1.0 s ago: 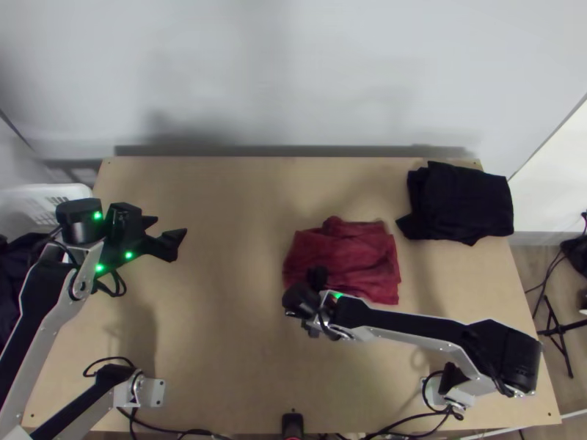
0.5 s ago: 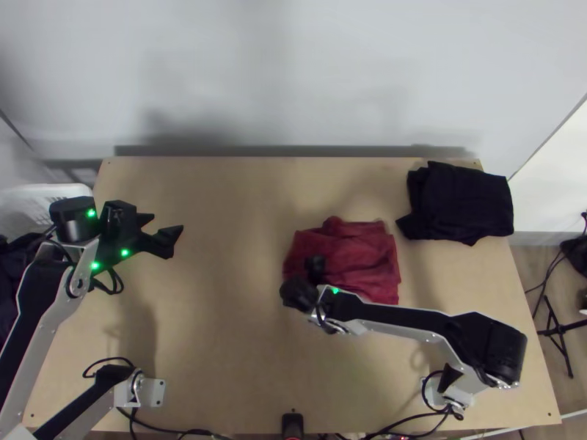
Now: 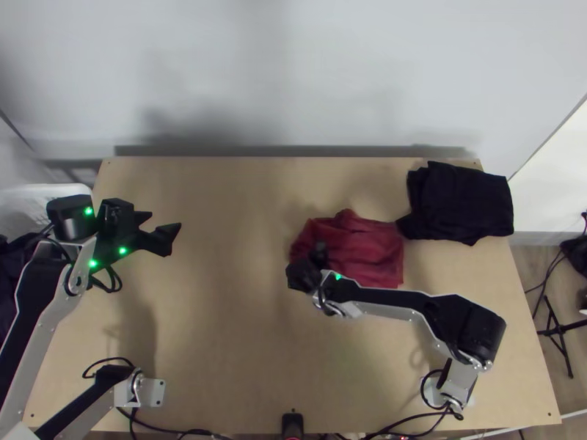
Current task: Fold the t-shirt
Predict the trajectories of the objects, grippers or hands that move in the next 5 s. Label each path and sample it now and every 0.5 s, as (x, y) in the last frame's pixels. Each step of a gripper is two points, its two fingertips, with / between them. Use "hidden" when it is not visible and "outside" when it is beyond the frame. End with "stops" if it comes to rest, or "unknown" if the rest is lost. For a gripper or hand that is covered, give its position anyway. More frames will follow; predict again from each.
red t-shirt: (349, 250) (361, 215) (373, 179) (385, 144) (401, 165) (421, 179) (442, 191) (456, 204) (460, 206) stops
robot's left gripper: (152, 215)/(182, 226) (152, 215)/(182, 226) (158, 213)/(187, 223) (162, 214)/(190, 224) (162, 215)/(191, 224) (165, 218)/(193, 227) (174, 222)/(201, 233) (183, 224)/(210, 236) (185, 224)/(212, 237) (186, 224)/(212, 239) (181, 231)/(208, 245)
robot's right gripper: (314, 257)/(314, 251) (322, 191)/(323, 189) (376, 120)/(379, 118) (396, 106)/(399, 105) (413, 131)/(416, 130) (450, 150)/(453, 150) (485, 179)/(487, 179) (494, 212)/(504, 216) (506, 215)/(538, 224) (508, 195)/(537, 200) (465, 186)/(466, 186)

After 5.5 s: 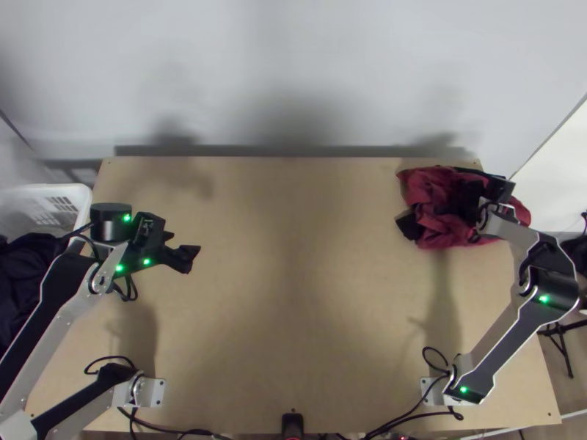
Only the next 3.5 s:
robot's left gripper: (173, 236)/(201, 250) (171, 237)/(199, 251) (164, 238)/(194, 252) (120, 245)/(158, 258) (133, 267)/(167, 281) (127, 271)/(161, 282) stops
robot's right gripper: (449, 197)/(450, 197) (446, 208)/(476, 204) (474, 188)/(513, 184) (461, 218)/(511, 214) (438, 257)/(483, 253) (417, 274)/(457, 262) stops

